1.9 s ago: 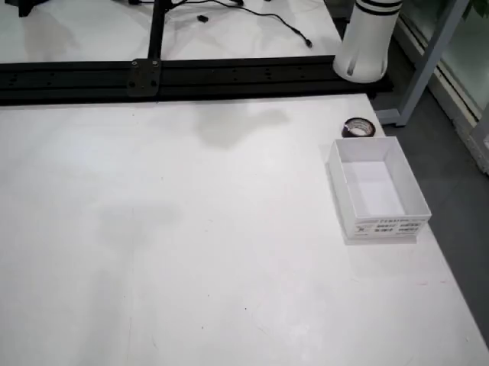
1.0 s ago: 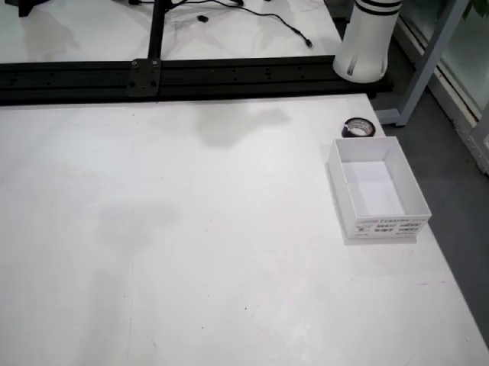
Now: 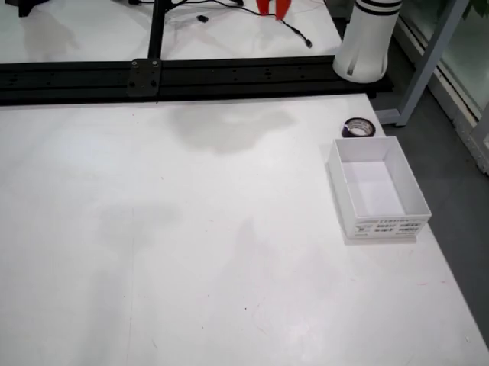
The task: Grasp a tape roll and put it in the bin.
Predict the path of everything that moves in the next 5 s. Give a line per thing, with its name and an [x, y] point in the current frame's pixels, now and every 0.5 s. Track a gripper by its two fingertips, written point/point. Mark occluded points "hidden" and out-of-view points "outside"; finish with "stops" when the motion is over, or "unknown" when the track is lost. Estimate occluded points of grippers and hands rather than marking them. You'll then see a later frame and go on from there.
red two-finger gripper: [264, 14]/[280, 20] [283, 41]/[299, 47] [303, 68]/[319, 74] [318, 78]/[334, 84] [334, 88]/[348, 93] [346, 99]/[362, 102] [339, 119]/[355, 121] [341, 127]/[357, 128] [342, 130]/[357, 132] [343, 132]/[354, 133] [344, 133]/[351, 135]

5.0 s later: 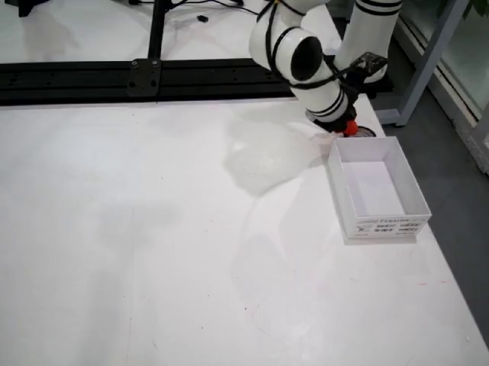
black tape roll: [359, 137] [355, 133] [349, 121] [340, 108] [354, 105] [381, 120] [383, 145] [378, 160] [370, 167] [362, 175] [355, 181]
red two-finger gripper: [344, 133]/[351, 135] [341, 128]/[347, 130] [334, 115]/[340, 117] [326, 102]/[332, 104] [338, 101]/[345, 102] [363, 117]/[370, 117] [364, 142]/[371, 140] [361, 149]/[367, 147] [356, 122]/[362, 120] [352, 95]/[358, 94] [344, 60]/[349, 59]

